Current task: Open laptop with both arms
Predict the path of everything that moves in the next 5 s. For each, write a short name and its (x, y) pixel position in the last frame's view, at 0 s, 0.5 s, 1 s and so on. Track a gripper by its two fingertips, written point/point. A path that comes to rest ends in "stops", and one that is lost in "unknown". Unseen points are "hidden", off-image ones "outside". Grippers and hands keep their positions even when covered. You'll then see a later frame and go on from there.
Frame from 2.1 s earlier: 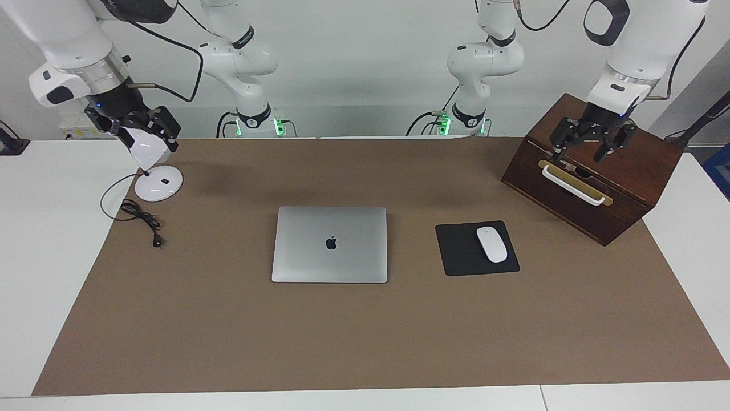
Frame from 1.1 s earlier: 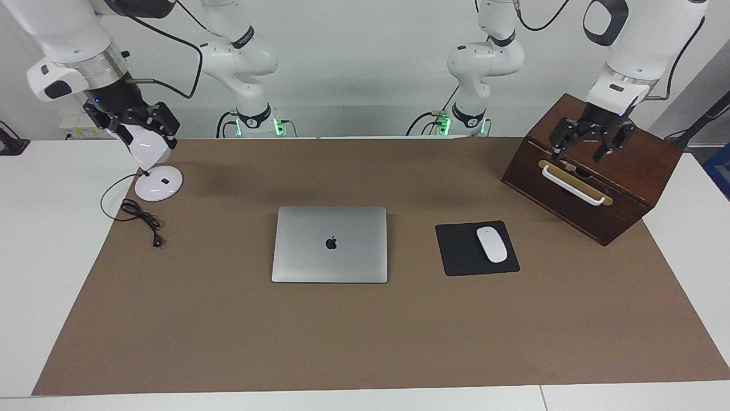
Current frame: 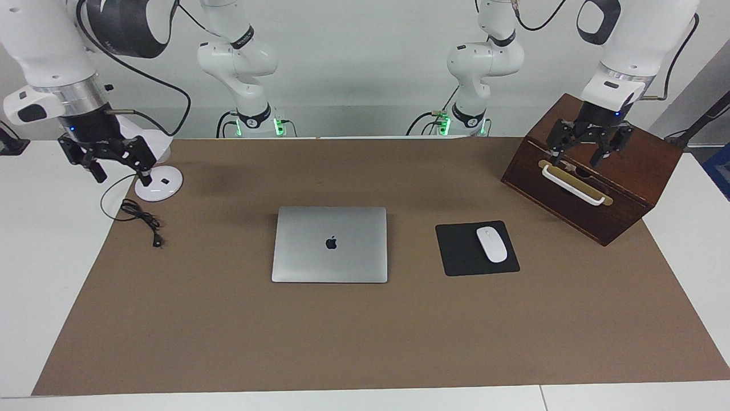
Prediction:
robot's left gripper: (556, 163)/(594, 163) (573, 167)/(579, 167) (572, 177)/(572, 177) (532, 188)/(532, 188) (488, 192)/(489, 192) (456, 193)/(456, 194) (428, 205)/(428, 205) (410, 204)/(411, 204) (398, 204)/(399, 204) (389, 211)/(389, 211) (382, 211)/(382, 211)
robot's right gripper: (104, 180)/(147, 183) (122, 226)/(159, 227) (179, 248)/(200, 252) (244, 249)/(251, 257) (276, 219)/(281, 225) (298, 192)/(300, 199) (314, 191)/(316, 201) (314, 197)/(317, 209) (315, 198)/(318, 211) (315, 202)/(318, 216) (315, 205)/(319, 219)

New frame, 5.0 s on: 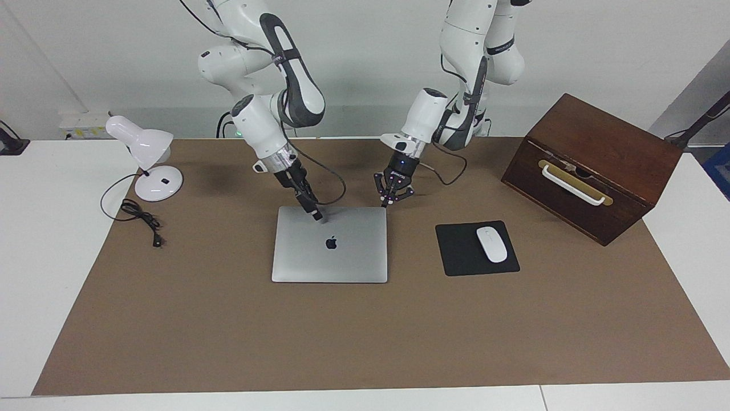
robot's left gripper: (382, 211)/(382, 211) (382, 214)/(382, 214) (380, 220)/(380, 220) (381, 224)/(381, 224) stops
robot's right gripper: (315, 204)/(319, 219) (316, 207)/(320, 221) (318, 209)/(322, 223) (318, 212)/(323, 225) (320, 220)/(325, 233) (316, 231)/(320, 242) (304, 246)/(309, 256) (293, 258)/(297, 267) (288, 263)/(291, 273) (306, 258)/(309, 266) (325, 226)/(322, 225)

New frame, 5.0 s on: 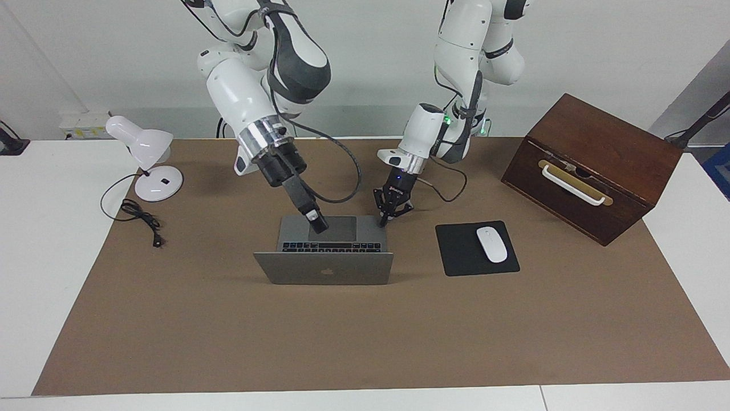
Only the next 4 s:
robot's left gripper: (382, 226)/(383, 226) (391, 230)/(391, 230) (411, 221)/(411, 221) (470, 218)/(471, 219) (526, 192)/(560, 196) (584, 161)/(622, 159) (590, 159)/(629, 159) (579, 161)/(619, 162) (579, 161)/(618, 162)
robot's right gripper: (324, 230)/(322, 231) (307, 189)/(306, 159) (172, 207)/(199, 179) (171, 192)/(213, 185) (144, 139)/(186, 142) (150, 124)/(188, 127) (133, 130)/(173, 134) (130, 132)/(170, 138) (122, 139)/(163, 145)

